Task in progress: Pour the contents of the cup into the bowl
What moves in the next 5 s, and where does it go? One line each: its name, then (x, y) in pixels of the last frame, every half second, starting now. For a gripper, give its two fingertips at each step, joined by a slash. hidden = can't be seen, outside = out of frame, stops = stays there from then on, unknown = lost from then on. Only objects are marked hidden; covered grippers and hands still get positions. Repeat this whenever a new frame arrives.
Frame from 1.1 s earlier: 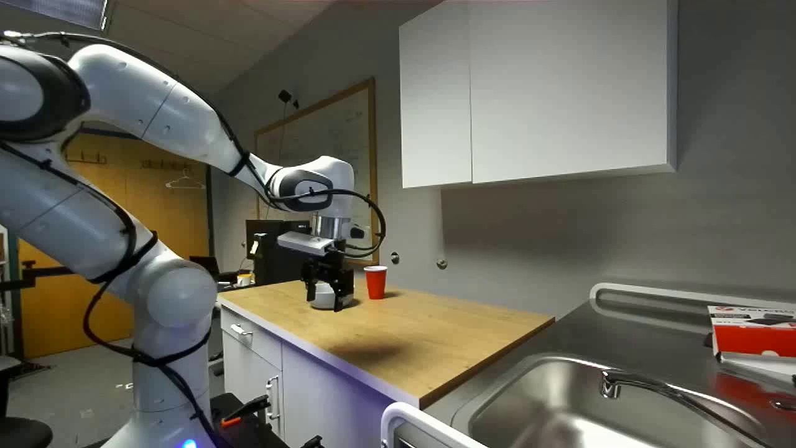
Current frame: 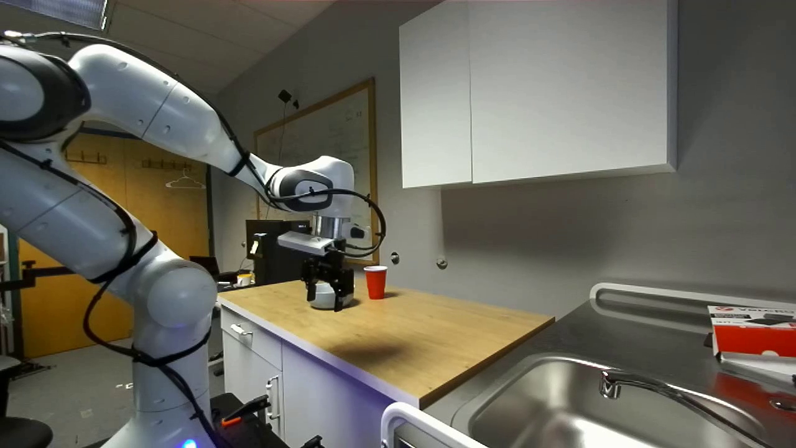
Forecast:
gripper: (339, 311)/(313, 302) (343, 303)/(317, 297) (342, 285)/(317, 285) (347, 261)/(324, 267) (354, 246)/(332, 252) (364, 252)/(343, 259) (372, 245)/(352, 250) (382, 240)/(363, 245) (394, 242)/(375, 246) (400, 260)/(382, 263) (402, 275)/(387, 277)

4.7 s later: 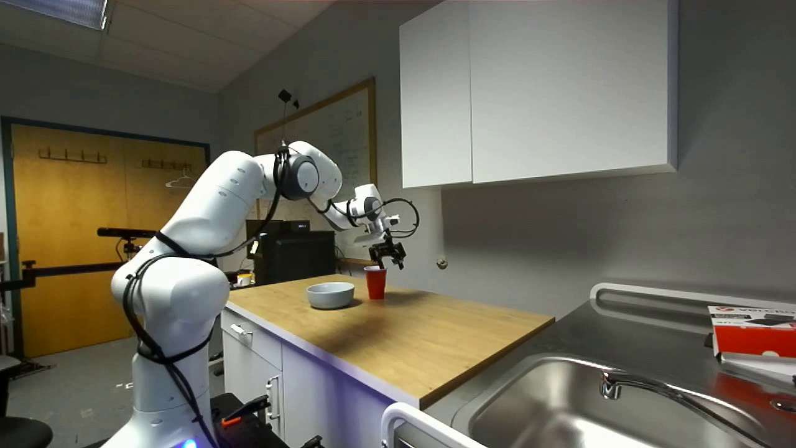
red plastic cup: (376, 281) (381, 283) (382, 284) (379, 279) (371, 275) (354, 267) (341, 255) (342, 247) (343, 238) (341, 230) (339, 222)
gripper: (402, 267)/(384, 269) (400, 282)/(390, 283) (393, 283)/(392, 283) (386, 268)/(384, 269) (376, 255)/(375, 256) (357, 250)/(356, 251) (335, 238)/(335, 239) (329, 231)/(329, 233) (328, 226)/(328, 227) (322, 217)/(322, 218) (320, 214)/(321, 215)

